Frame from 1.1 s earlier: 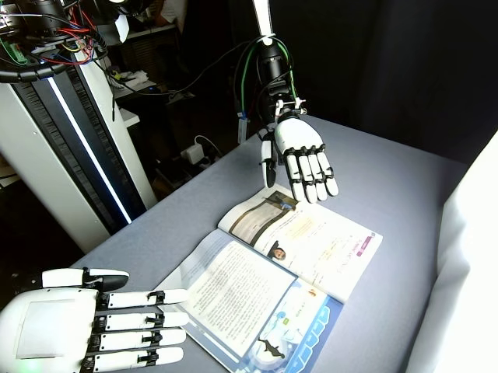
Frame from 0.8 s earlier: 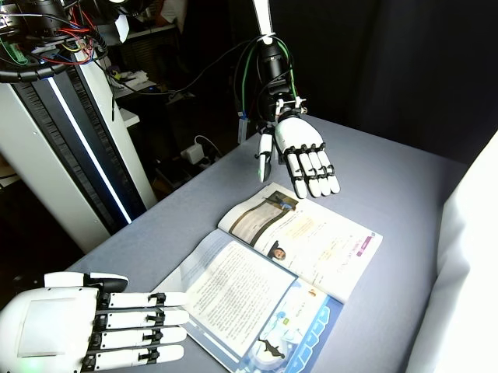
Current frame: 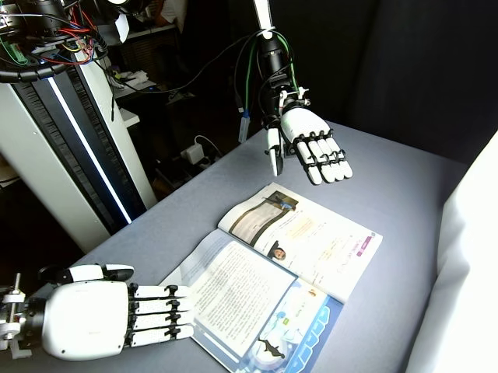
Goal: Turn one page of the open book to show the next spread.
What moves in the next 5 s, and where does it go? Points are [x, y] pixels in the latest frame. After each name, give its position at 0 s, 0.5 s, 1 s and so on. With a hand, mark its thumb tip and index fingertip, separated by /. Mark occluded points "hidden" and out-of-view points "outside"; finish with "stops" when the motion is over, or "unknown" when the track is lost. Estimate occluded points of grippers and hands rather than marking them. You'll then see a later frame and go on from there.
printed book page: [251, 306] [252, 305] [259, 300] [270, 284] [282, 267] [293, 250] [302, 247] [305, 244] [305, 238] stops
left robot hand: [132, 271]/[190, 291] [132, 271]/[186, 291] [143, 270]/[196, 287] [160, 258]/[210, 271] [178, 245]/[224, 254] [196, 232]/[239, 237] [216, 207]/[262, 204] [229, 185]/[276, 175] [237, 168]/[281, 152] [231, 154]/[270, 137] [226, 139]/[274, 120]
right robot hand: [277, 175]/[317, 183] [278, 174]/[319, 181] [281, 170]/[323, 174] [283, 167]/[325, 170] [284, 164]/[327, 166] [285, 161]/[329, 162] [286, 154]/[334, 154] [290, 144]/[340, 140] [300, 129]/[355, 114] [307, 122]/[366, 103] [315, 131]/[355, 114]

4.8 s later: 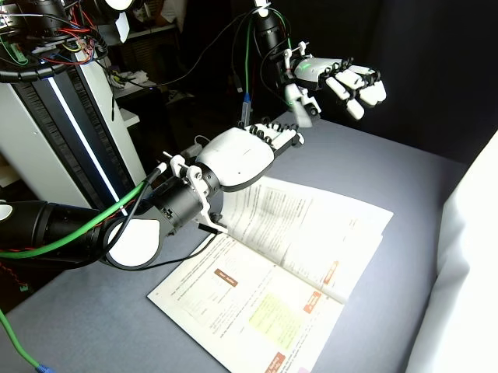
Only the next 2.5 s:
left robot hand: [230, 145]/[274, 125] [222, 134]/[275, 115] [212, 162]/[293, 141] [184, 202]/[256, 201] [155, 243]/[219, 260] [132, 275]/[189, 308]
right robot hand: [307, 127]/[360, 117] [323, 135]/[349, 110] [295, 134]/[346, 120] [284, 143]/[336, 135] [274, 153]/[325, 150] [265, 160]/[317, 162]

